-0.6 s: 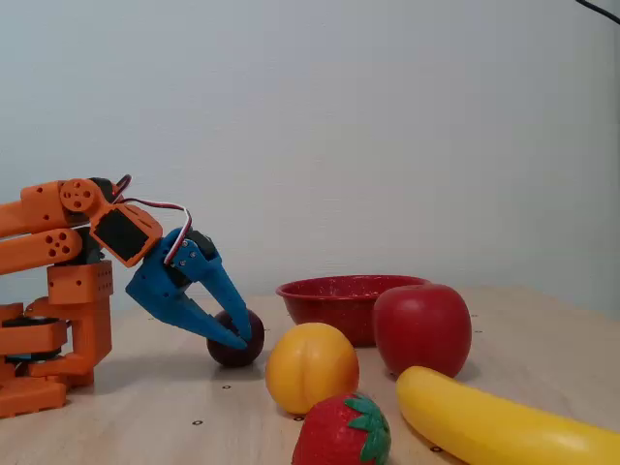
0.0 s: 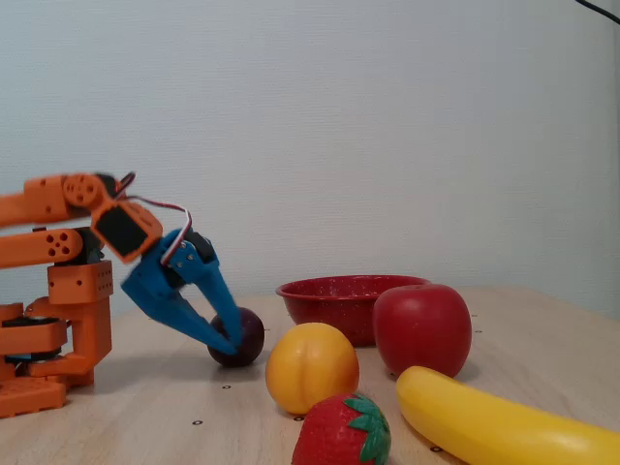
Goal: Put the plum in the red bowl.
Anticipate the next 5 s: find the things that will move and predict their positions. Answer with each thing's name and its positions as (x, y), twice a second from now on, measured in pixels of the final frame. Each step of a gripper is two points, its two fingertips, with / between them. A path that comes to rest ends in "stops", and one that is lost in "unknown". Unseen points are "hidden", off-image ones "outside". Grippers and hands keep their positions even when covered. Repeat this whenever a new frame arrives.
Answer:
blue robot gripper: (234, 353)/(238, 345) (222, 336)/(251, 327) (209, 320)/(263, 309) (197, 303)/(276, 291) (208, 313)/(294, 306) (194, 322)/(284, 319) (198, 330)/(287, 325) (201, 338)/(290, 332) (205, 345)/(294, 336) (207, 343)/(295, 335) (206, 343)/(283, 343)

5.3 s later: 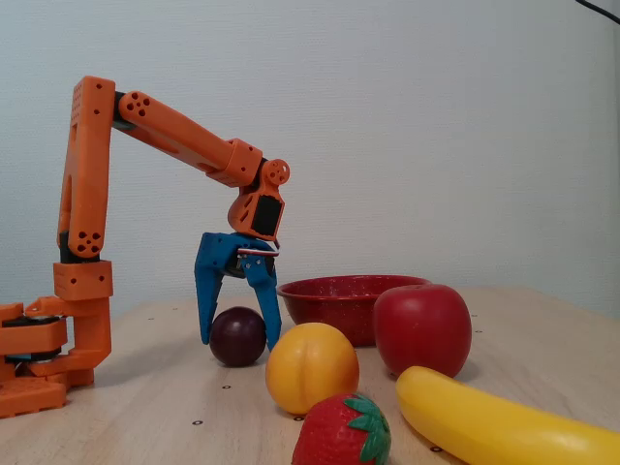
dark purple plum: (238, 337) (214, 325) (283, 206) (323, 248) (346, 284) (359, 305) (368, 305) stops
blue robot gripper: (206, 343)/(273, 351) (181, 327)/(246, 344) (259, 224)/(319, 205) (301, 268)/(357, 244) (320, 280)/(370, 256) (334, 256)/(365, 243) (309, 202)/(315, 194) (259, 271)/(264, 263) (233, 331)/(237, 323) (248, 340)/(252, 332) (248, 340)/(252, 332)

